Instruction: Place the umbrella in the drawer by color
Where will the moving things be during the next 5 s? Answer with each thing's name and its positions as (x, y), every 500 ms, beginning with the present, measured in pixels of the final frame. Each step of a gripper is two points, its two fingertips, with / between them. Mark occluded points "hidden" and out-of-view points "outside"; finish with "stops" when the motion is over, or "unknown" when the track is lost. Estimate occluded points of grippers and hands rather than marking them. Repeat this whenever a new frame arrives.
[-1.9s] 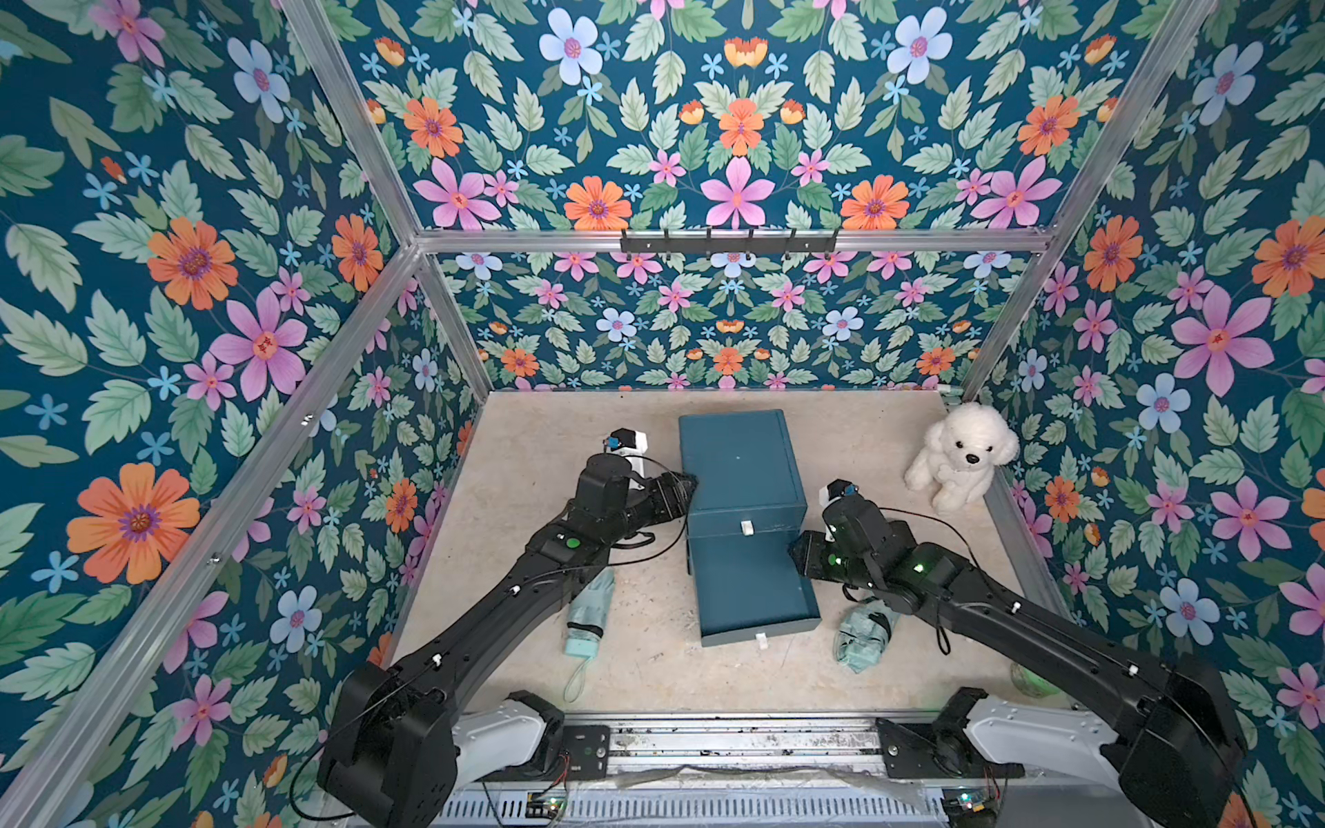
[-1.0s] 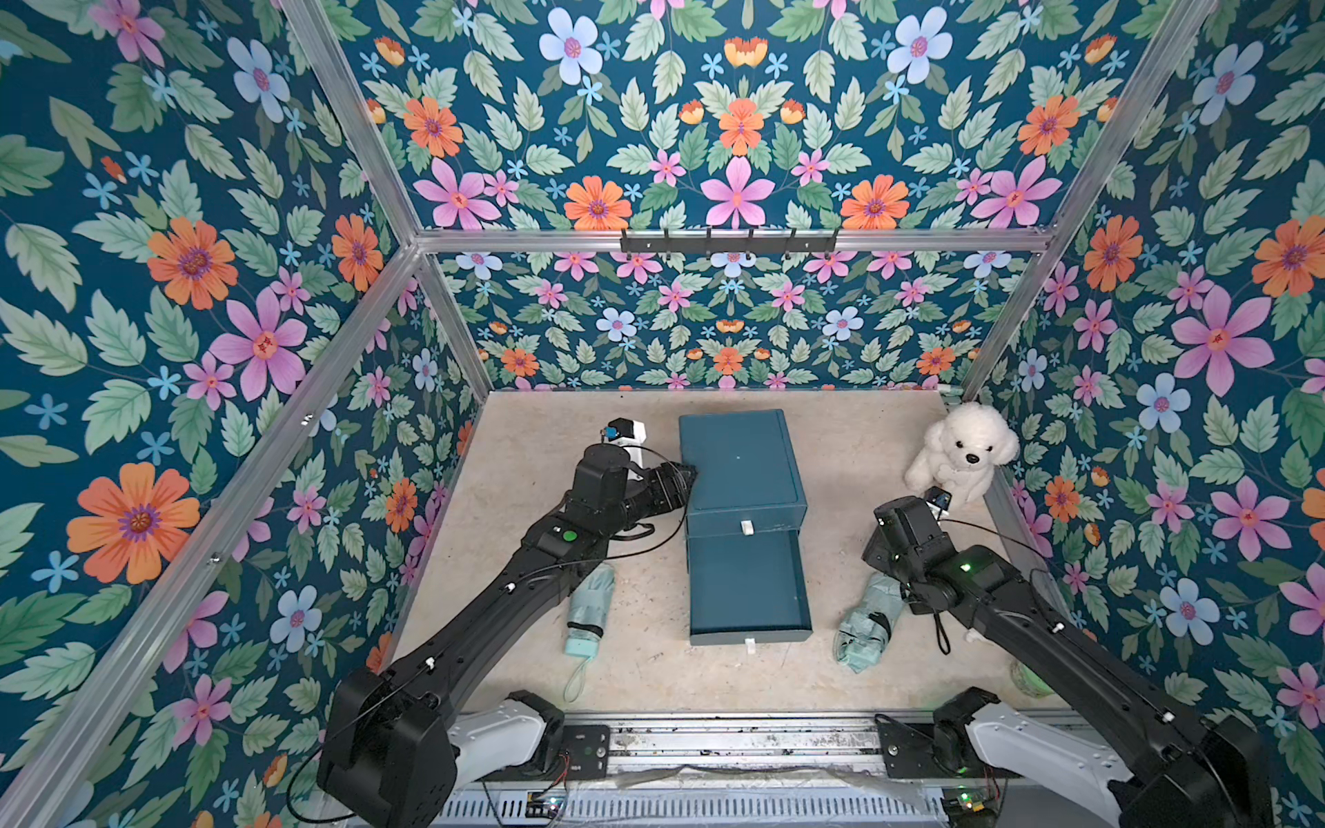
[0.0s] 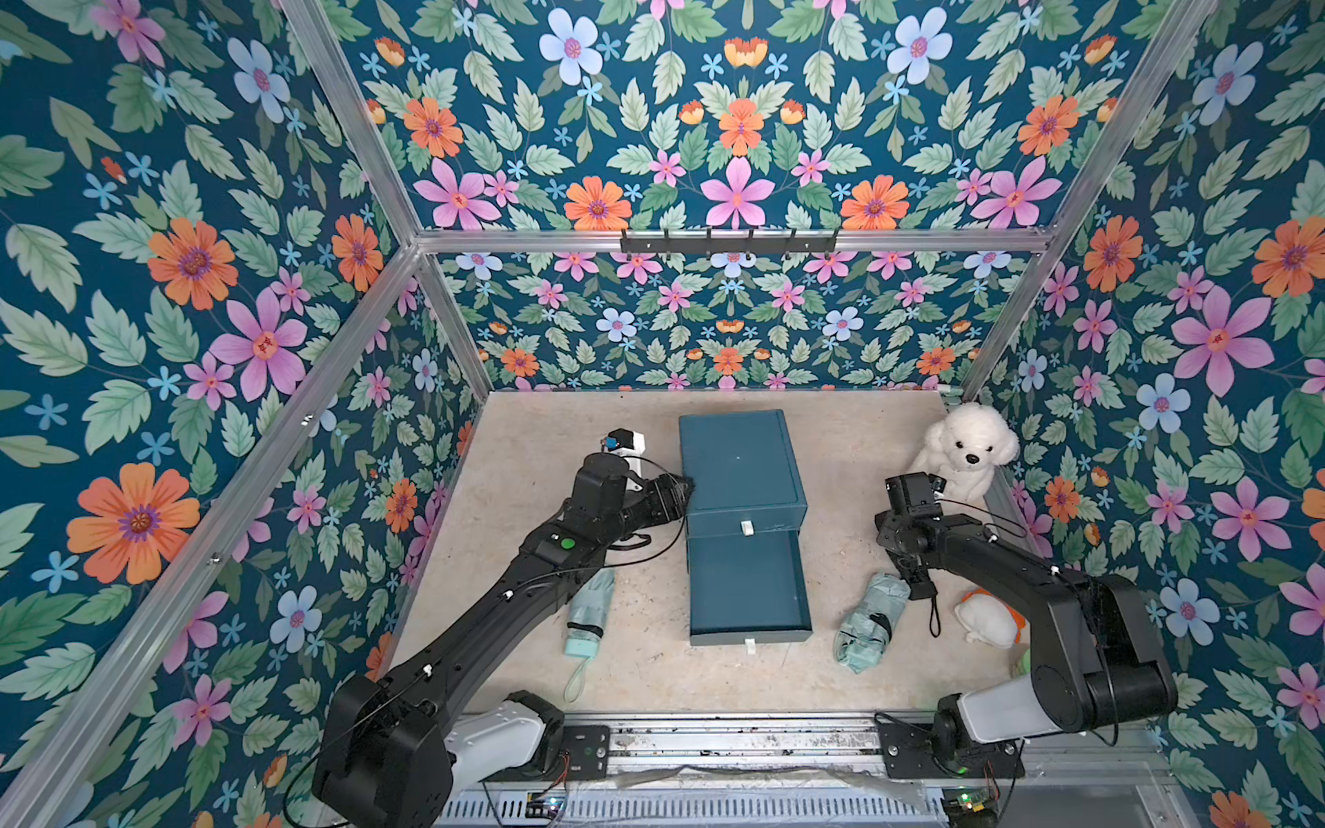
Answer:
black folded umbrella: (905, 557) (865, 531) (808, 549) (754, 588) (747, 579) (739, 571) (730, 572) (719, 585) stops
robot's left gripper: (665, 489)/(693, 482) (666, 487)/(693, 480) (669, 484)/(697, 476) (669, 484)/(697, 477) (672, 489)/(699, 481) (673, 490)/(699, 484) (675, 491)/(700, 485) (671, 491)/(698, 484) (669, 491)/(695, 484) (525, 565)/(561, 536) (532, 588)/(563, 561)
robot's right gripper: (903, 538)/(907, 539) (900, 485)/(904, 486) (774, 562)/(778, 562) (749, 569)/(753, 569) (736, 558)/(740, 559) (729, 546)/(732, 547) (709, 541)/(724, 547) (704, 556)/(739, 563) (715, 550)/(749, 553) (721, 588)/(752, 582) (721, 588)/(751, 584)

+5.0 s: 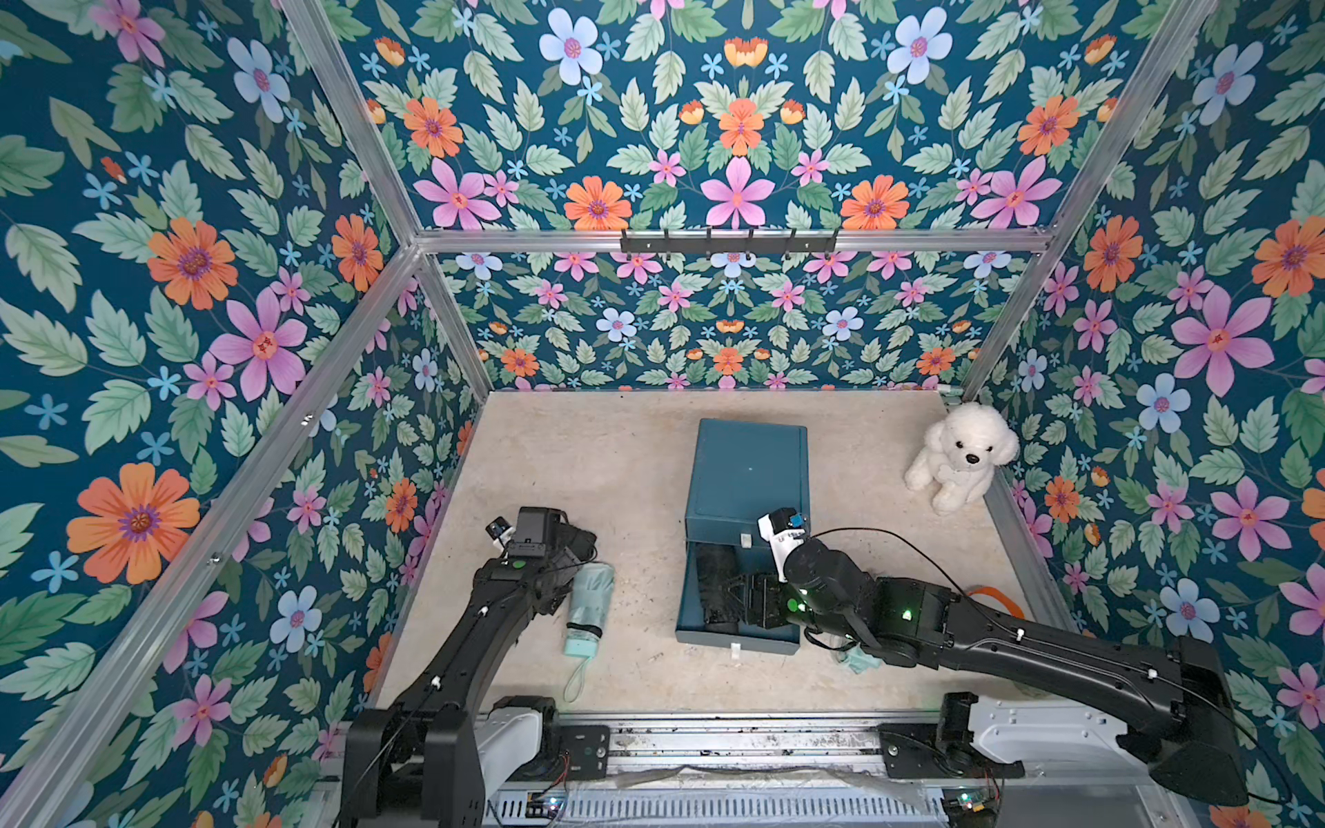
black folded umbrella: (555, 565) (547, 561) (555, 546) (559, 538) (577, 518) (642, 469) (671, 477) (681, 492) (742, 581) (752, 621) (755, 597)
robot's left gripper: (532, 588)/(563, 561) (533, 558)/(535, 556) (526, 555)/(552, 533) (542, 552)/(552, 545) (543, 512)/(547, 508) (647, 483)/(651, 481) (660, 487)/(664, 486) (667, 497)/(673, 494) (657, 472)/(684, 465) (674, 484)/(702, 478) (682, 480)/(709, 476)
robot's right gripper: (721, 588)/(751, 584) (714, 591)/(741, 587) (698, 591)/(726, 586) (701, 592)/(729, 587) (689, 582)/(716, 578) (648, 494)/(684, 497) (670, 483)/(701, 491) (681, 478)/(685, 479) (748, 578)/(753, 582) (752, 607)/(756, 614) (756, 583)/(760, 591)

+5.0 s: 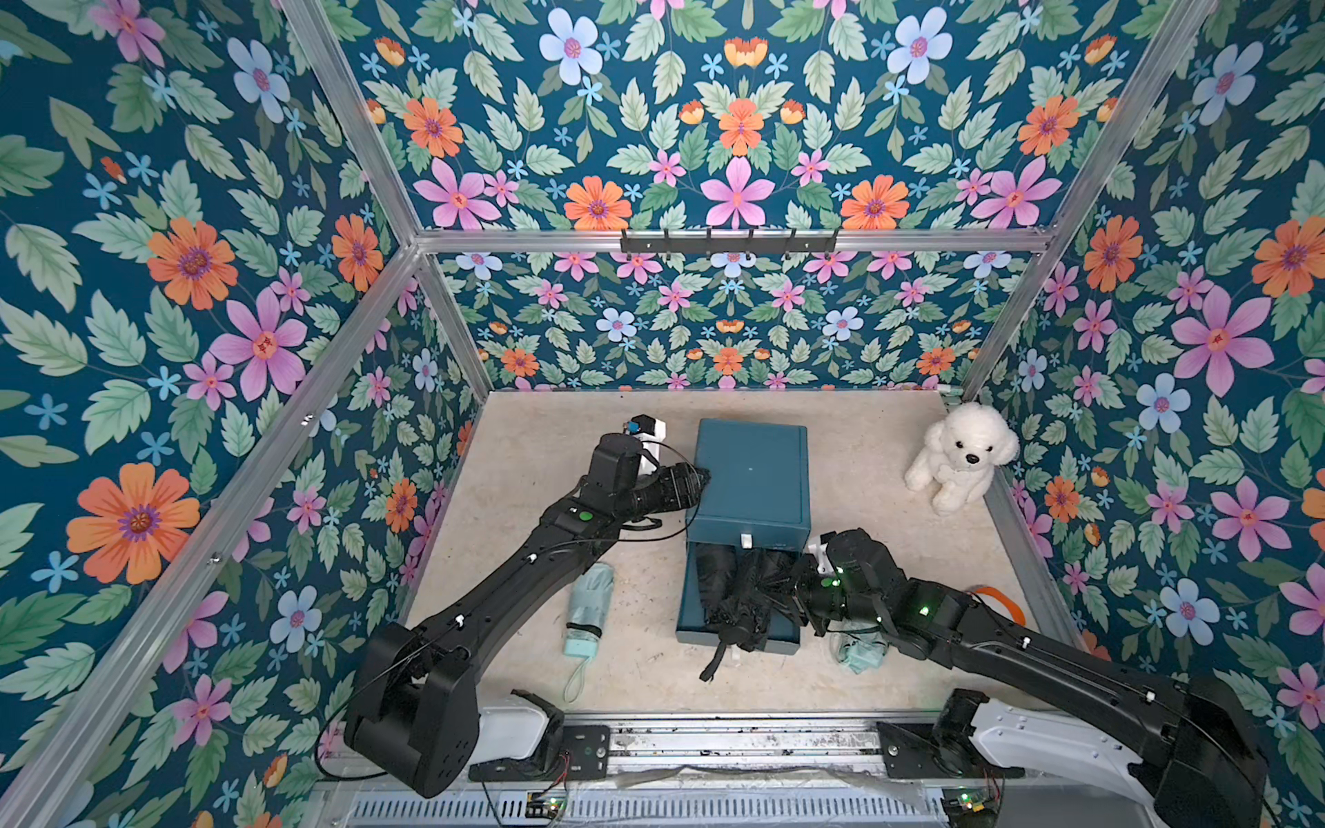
teal middle drawer: (739, 596) (743, 592) (743, 592) (743, 592) (733, 594) (731, 594) (747, 575) (747, 548) (745, 529) (743, 516) (744, 515)
black folded umbrella: (718, 588) (720, 584) (720, 584) (720, 584) (714, 585) (712, 586) (725, 571) (725, 546) (721, 527) hidden hidden
black folded umbrella: (756, 598) (752, 585) (753, 586) (757, 588) (758, 593) (758, 594) (772, 571) (768, 540) (766, 521) hidden hidden
robot's right gripper: (757, 584)/(761, 591) (755, 552)/(773, 574) (747, 579)/(750, 580) (757, 560)/(759, 561) (725, 600)/(749, 597) (731, 676)/(754, 670) (759, 620)/(774, 621) (756, 578)/(771, 578) (739, 547)/(754, 544) (711, 536)/(722, 532) (730, 571)/(742, 567)

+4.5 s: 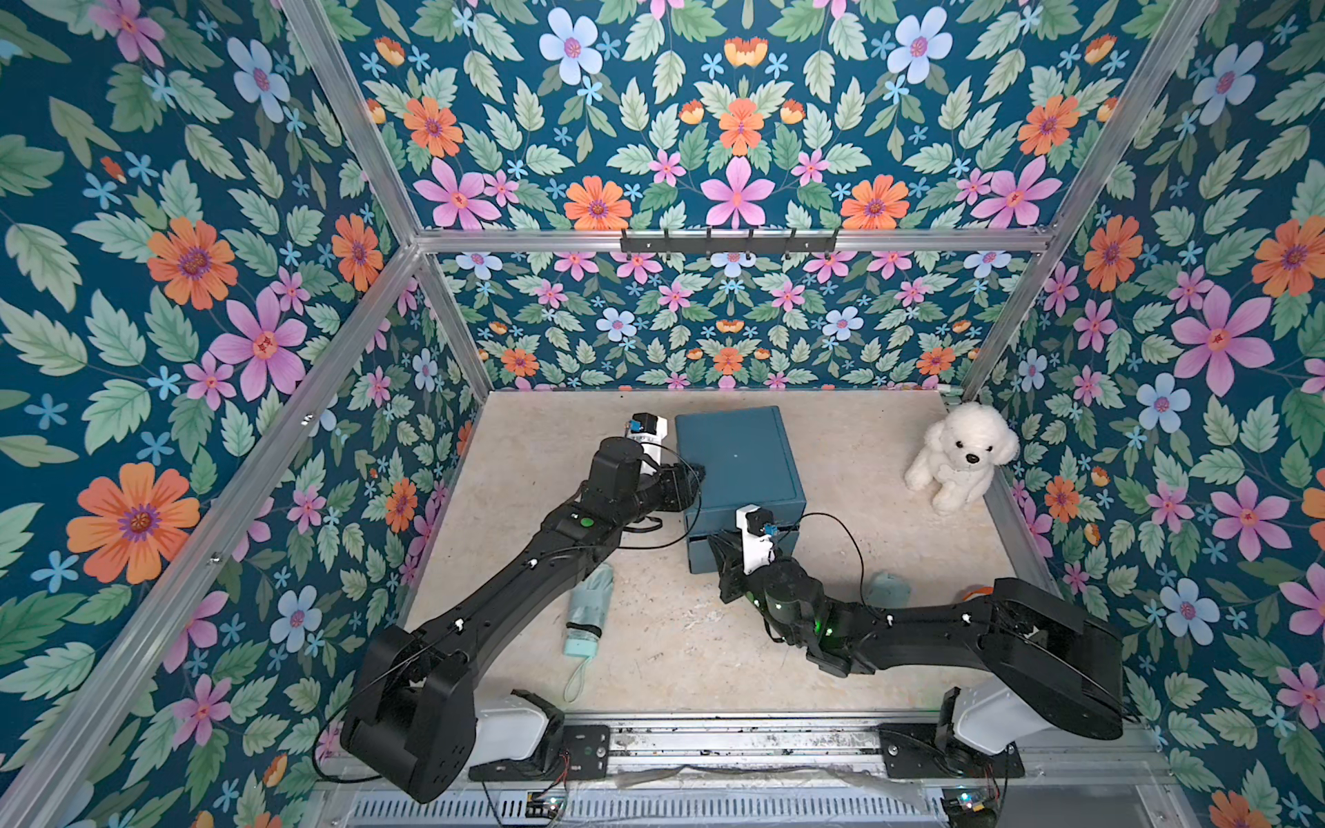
teal bottom drawer: (741, 532) (742, 532) (743, 532) (743, 532) (743, 531) (743, 535) (743, 544) (742, 586) (743, 612) stops
robot's left gripper: (681, 479)/(704, 479) (683, 478)/(703, 478) (684, 476)/(704, 477) (683, 474)/(706, 473) (684, 474)/(707, 473) (684, 474)/(707, 473) (683, 474)/(706, 473) (682, 476)/(705, 474) (683, 476)/(706, 473) (669, 478)/(695, 474) (633, 477)/(662, 472)
robot's right gripper: (711, 537)/(722, 533) (732, 569)/(744, 564) (739, 550)/(750, 548) (746, 573)/(759, 578) (738, 571)/(747, 579) (746, 567)/(747, 569) (745, 582)/(746, 583) (743, 636)/(744, 636) (751, 687)/(753, 688) (756, 674)/(808, 679) (866, 593)/(901, 616)

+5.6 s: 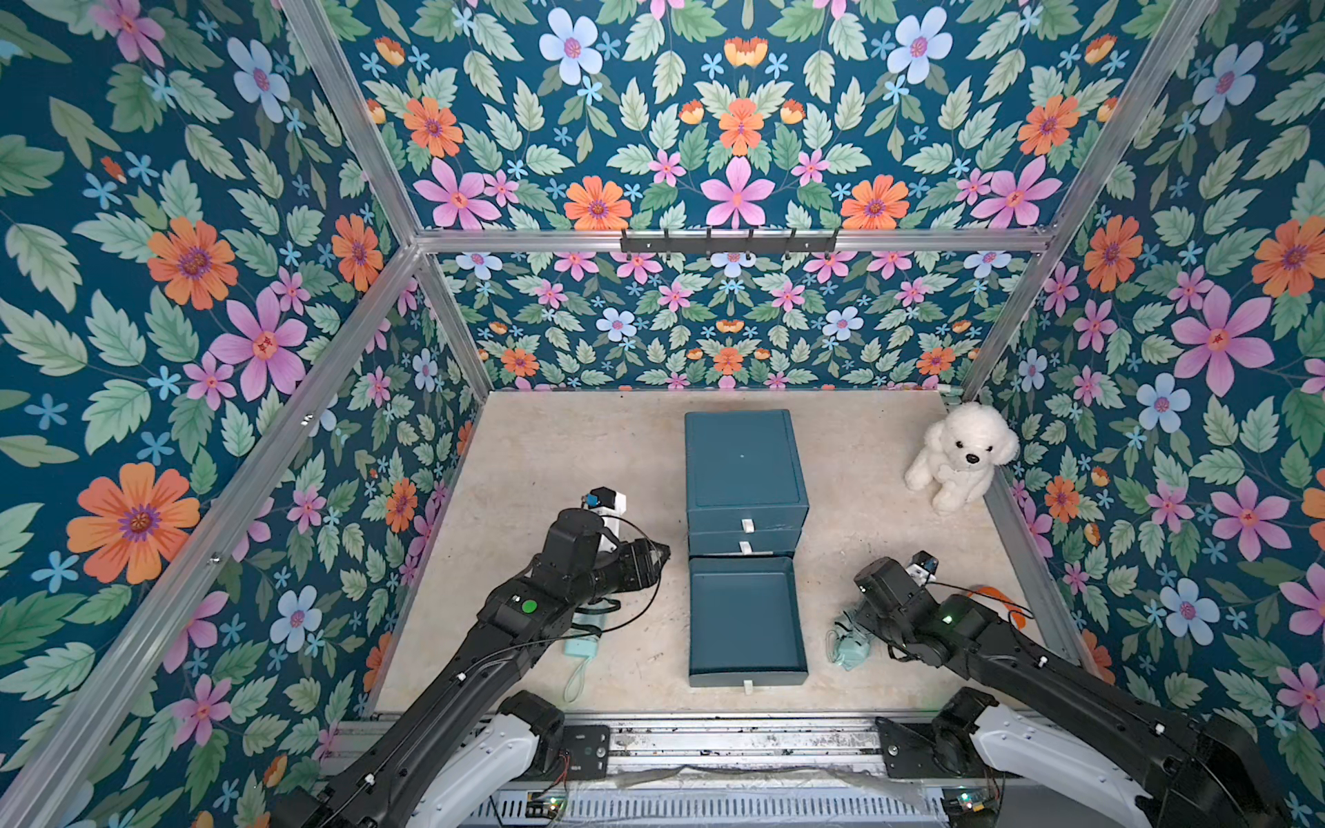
teal middle drawer: (745, 513) (745, 513) (745, 513) (745, 513) (745, 513) (745, 513) (745, 513) (745, 513) (745, 513) (764, 507) (772, 505)
crumpled mint green umbrella: (861, 621) (822, 604) (770, 618) (768, 614) (775, 616) stops
mint green umbrella with black band: (588, 609) (588, 609) (588, 609) (588, 609) (588, 609) (588, 609) (588, 609) (594, 588) (644, 532) (704, 558) (715, 563)
robot's left gripper: (644, 554)/(669, 550) (660, 578)/(684, 574) (676, 589)/(699, 585) (675, 595)/(697, 591) (676, 592)/(698, 589) (657, 568)/(684, 563) (568, 612)/(607, 593) (579, 587)/(579, 586) (630, 526)/(633, 524) (705, 552)/(708, 552) (699, 552)/(702, 552)
robot's right gripper: (873, 614)/(874, 615) (809, 595)/(816, 597) (781, 606)/(787, 608) (775, 596)/(781, 598) (779, 609)/(785, 610) (761, 592)/(795, 599) (762, 589)/(794, 594) (773, 593)/(802, 600) (785, 579)/(812, 588) (801, 595)/(828, 606) (821, 582)/(828, 586)

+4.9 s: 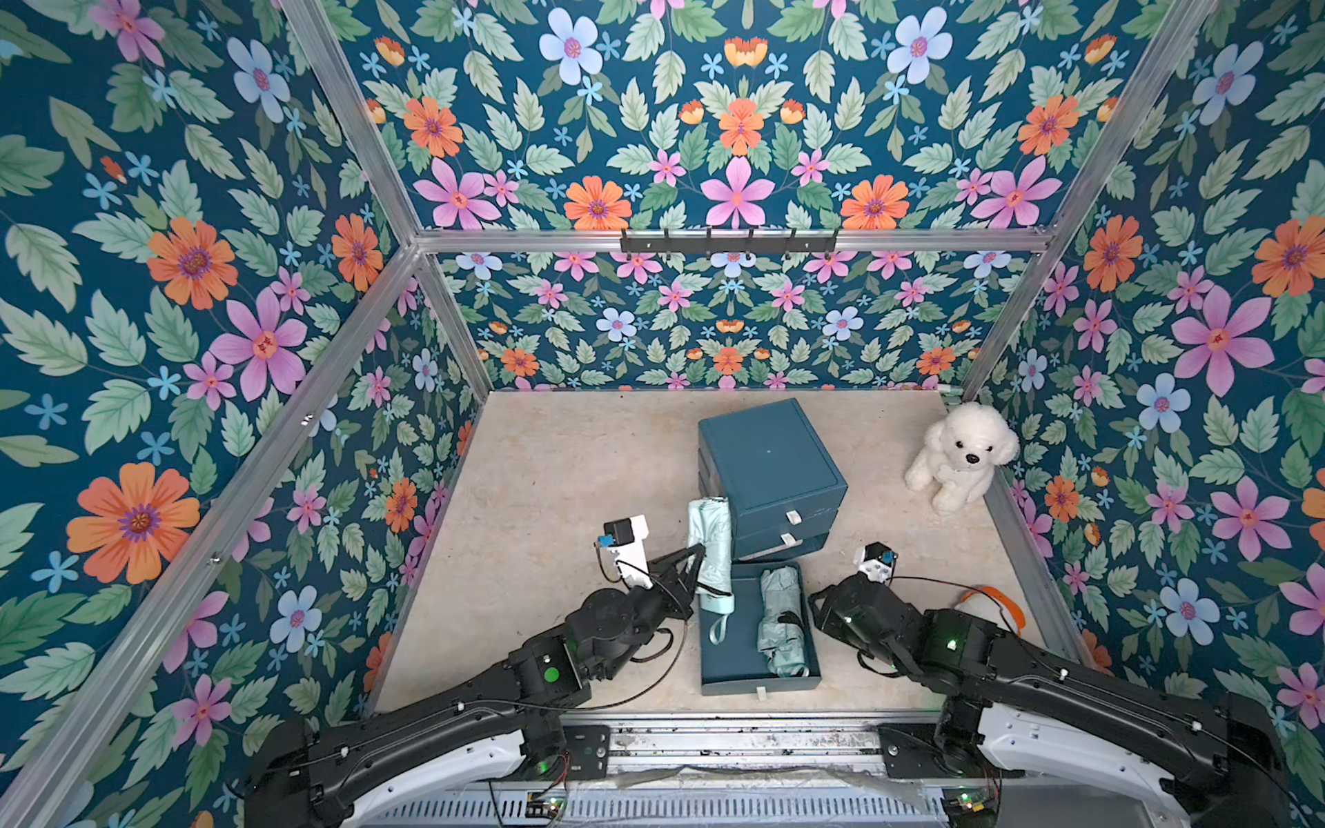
crumpled mint green umbrella: (783, 621) (783, 621) (783, 621) (783, 621) (783, 621) (783, 621) (785, 621) (793, 617) (809, 615) (796, 603) (789, 596)
mint green umbrella with black band: (712, 555) (725, 596) (726, 601) (725, 613) (725, 625) (725, 625) (725, 625) (731, 623) (747, 613) (736, 602) (729, 596)
robot's left gripper: (699, 548)/(702, 548) (712, 588)/(716, 589) (714, 592)/(718, 592) (713, 606)/(717, 606) (701, 576)/(731, 572) (694, 475)/(746, 472) (707, 474)/(748, 474) (700, 452)/(722, 453) (688, 447)/(709, 449) stops
robot's right gripper: (809, 600)/(828, 609) (820, 599)/(823, 601) (814, 600)/(817, 601) (811, 599)/(814, 600) (790, 584)/(815, 593) (792, 618)/(816, 625) (808, 627)/(810, 627) (816, 619)/(819, 619) (831, 620)/(834, 620) (816, 606)/(819, 607) (811, 594)/(813, 594)

